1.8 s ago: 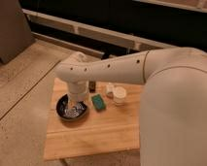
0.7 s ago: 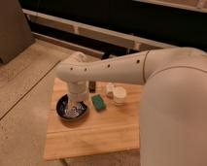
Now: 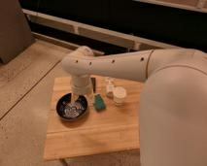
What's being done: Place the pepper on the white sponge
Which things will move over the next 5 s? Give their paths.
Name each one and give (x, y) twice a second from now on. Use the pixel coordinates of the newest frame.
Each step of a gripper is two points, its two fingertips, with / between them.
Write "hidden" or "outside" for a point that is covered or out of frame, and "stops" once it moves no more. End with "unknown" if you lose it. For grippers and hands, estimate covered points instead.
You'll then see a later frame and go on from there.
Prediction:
robot's right gripper: (73, 106)/(93, 104) (71, 102)/(90, 95) (71, 113)/(85, 98) (74, 110)/(86, 94) (77, 99)/(85, 83) (76, 98)/(83, 83) (80, 96)/(87, 82) (79, 91)/(84, 78) (77, 90)/(81, 78) (76, 88)/(82, 77) (72, 89)/(80, 79)

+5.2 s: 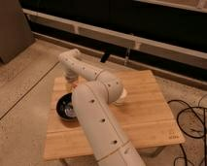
orange-red pepper: (76, 86) (76, 86) (75, 87) (76, 88) (79, 89) (81, 91) (81, 92) (90, 96) (98, 100) (100, 101) (100, 102)
robot's right gripper: (69, 93)/(76, 83) (70, 97)/(77, 87) (73, 94)/(76, 89) (75, 88)/(76, 87) (82, 78)/(82, 77) (79, 89)/(80, 89) (78, 92)/(79, 92) (89, 102)/(90, 101) (95, 101)/(96, 101) (97, 101)/(98, 101) (98, 103)/(99, 103)

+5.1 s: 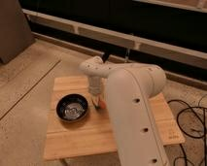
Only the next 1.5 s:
robot's right gripper: (98, 104)/(99, 103) (95, 106)/(102, 101) (90, 108)/(105, 99) (90, 108)/(105, 98)

